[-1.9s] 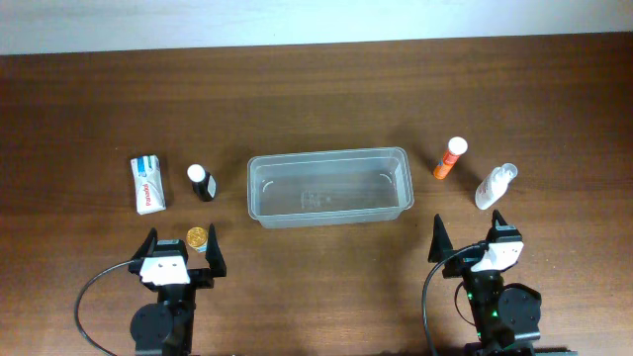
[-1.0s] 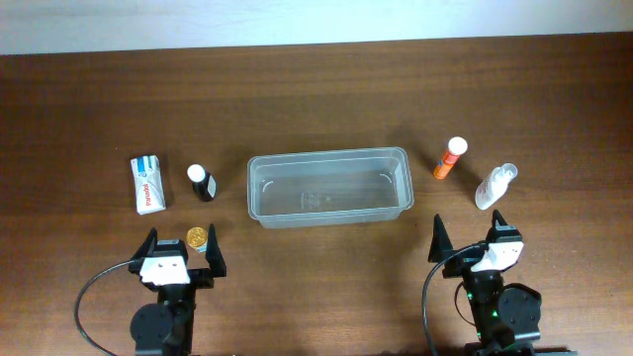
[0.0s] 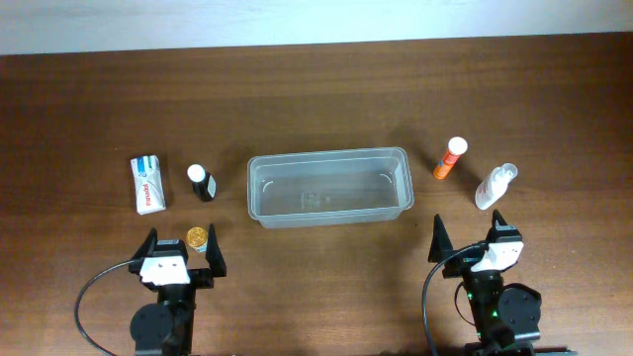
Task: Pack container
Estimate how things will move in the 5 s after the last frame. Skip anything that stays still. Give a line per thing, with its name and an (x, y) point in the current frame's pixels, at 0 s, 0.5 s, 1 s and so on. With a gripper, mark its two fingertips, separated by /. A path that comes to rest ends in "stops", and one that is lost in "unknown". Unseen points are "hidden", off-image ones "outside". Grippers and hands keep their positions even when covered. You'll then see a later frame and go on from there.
orange tube with white cap: (450, 158) (450, 158) (450, 158) (450, 158) (450, 158) (450, 158) (450, 158) (451, 159) (430, 155) (402, 159) (389, 175)
robot's left gripper: (157, 229)/(210, 226) (157, 229)/(210, 226) (152, 227)/(205, 221) (140, 187)/(195, 177) (160, 153)/(210, 144) (164, 154)/(213, 145) stops
robot's right gripper: (439, 217)/(488, 214) (439, 217)/(488, 214) (441, 216)/(490, 213) (455, 168)/(512, 167) (461, 107)/(513, 115) (439, 140)/(479, 147) (440, 145)/(459, 147) (447, 148)/(453, 149) (448, 143)/(456, 144) (396, 149)/(403, 147) (383, 172)/(391, 170)

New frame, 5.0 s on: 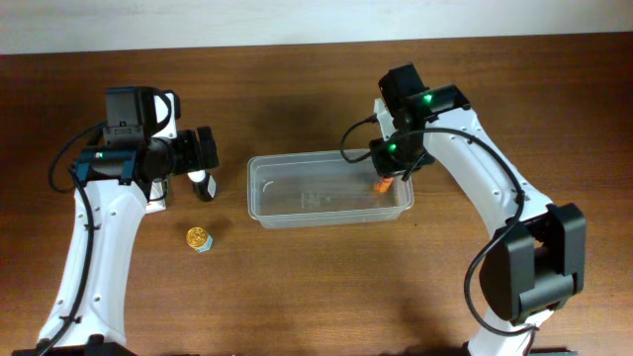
orange tube with white cap: (389, 175) (387, 175) (387, 175) (387, 175) (387, 175) (387, 175) (384, 175) (372, 175) (360, 176) (353, 176) (353, 176)
white spray bottle: hidden (494, 187) (494, 187) (494, 187) (494, 187) (490, 183) (465, 169) (426, 181) (386, 193) (363, 201) (363, 201)
robot's right gripper: (383, 172)/(391, 170) (375, 173)/(409, 164) (484, 127)/(536, 146) (471, 177)/(516, 195) (488, 177)/(504, 184) (492, 181)/(501, 184) (451, 166)/(461, 167) (411, 176)/(420, 175) (399, 188)/(414, 186) (389, 172)/(436, 167) (479, 149)/(529, 168)

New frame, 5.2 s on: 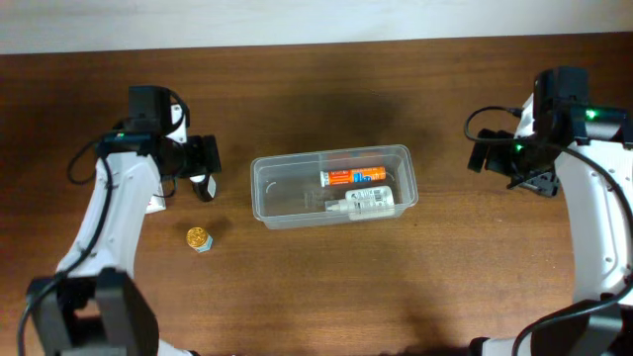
dark bottle with white cap: (202, 183) (202, 183) (214, 161) (322, 175) (315, 205) (315, 205) (315, 205) (315, 205) (315, 205) (315, 205) (330, 202)
small jar with gold lid: (199, 239) (199, 239) (199, 239) hidden (199, 239) (199, 239) (201, 238) (202, 235) (200, 229) hidden (292, 210)
robot's left gripper: (172, 167)/(215, 159) (194, 175)/(205, 173) (205, 143)/(217, 142) (323, 150)/(334, 155) (263, 140)/(298, 149) (153, 192)/(194, 180) (190, 253)/(222, 242) (197, 248)/(214, 242) (195, 238)/(213, 233) (257, 168)/(276, 170) (284, 188)/(288, 189)

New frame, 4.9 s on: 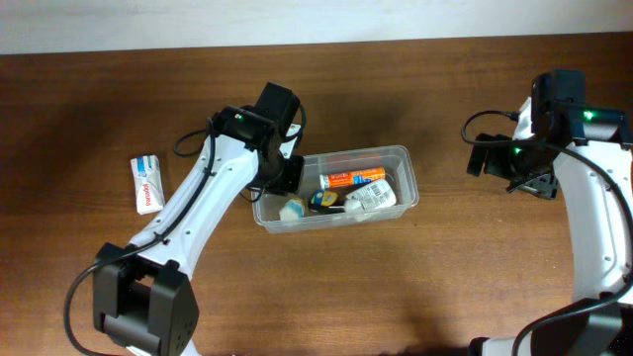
white Panadol box: (148, 185) (148, 185) (148, 185) (149, 185) (164, 162) (189, 143) (241, 162) (292, 180) (304, 182) stops
robot's left gripper: (284, 188)/(288, 188) (270, 180)/(286, 182) (118, 161)/(152, 149) (141, 198)/(172, 187) (150, 200)/(164, 195) (204, 133)/(221, 133) (313, 163)/(323, 181) (298, 165)/(314, 192) (213, 127)/(266, 140) (153, 147)/(208, 142) (141, 208)/(202, 204)
robot's right gripper: (470, 169)/(519, 185) (470, 169)/(519, 185) (470, 169)/(519, 185) (470, 169)/(519, 185) (470, 169)/(519, 185) (470, 169)/(519, 185) (470, 170)/(519, 186) (470, 171)/(519, 187) (452, 153)/(502, 162) (451, 151)/(504, 156) (460, 227)/(517, 228)

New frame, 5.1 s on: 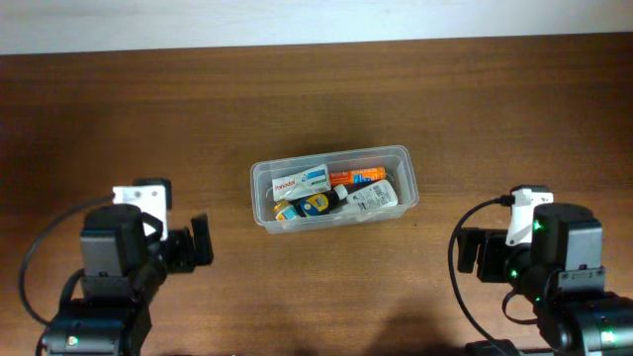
robot's left gripper: (145, 222)/(204, 218) (147, 239)/(206, 235) (148, 239)/(206, 235) (148, 239)/(206, 235) (148, 239)/(206, 235) (148, 239)/(206, 235) (143, 250)/(203, 248) (148, 232)/(203, 226) stops
robot's right gripper: (459, 232)/(516, 234) (459, 231)/(515, 232) (455, 226)/(512, 215) (440, 219)/(493, 209) stops

